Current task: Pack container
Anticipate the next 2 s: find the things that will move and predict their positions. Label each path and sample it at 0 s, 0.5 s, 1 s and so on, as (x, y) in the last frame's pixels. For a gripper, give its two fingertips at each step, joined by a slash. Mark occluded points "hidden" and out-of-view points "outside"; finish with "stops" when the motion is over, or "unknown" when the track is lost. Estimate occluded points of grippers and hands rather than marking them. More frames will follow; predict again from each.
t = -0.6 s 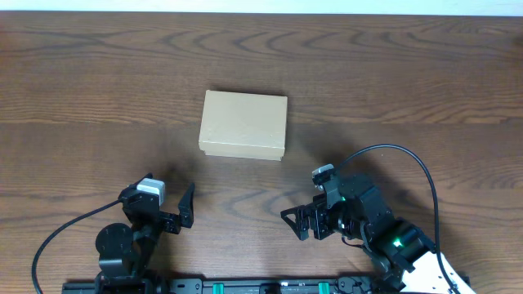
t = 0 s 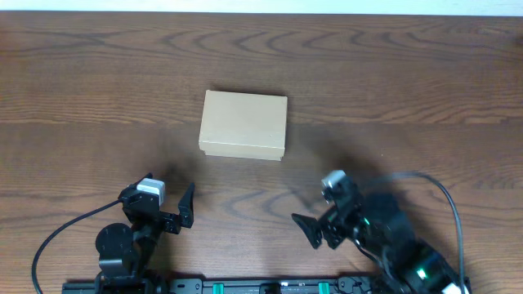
robot's right gripper: (293, 215)/(323, 191) (301, 228)/(329, 198) stops

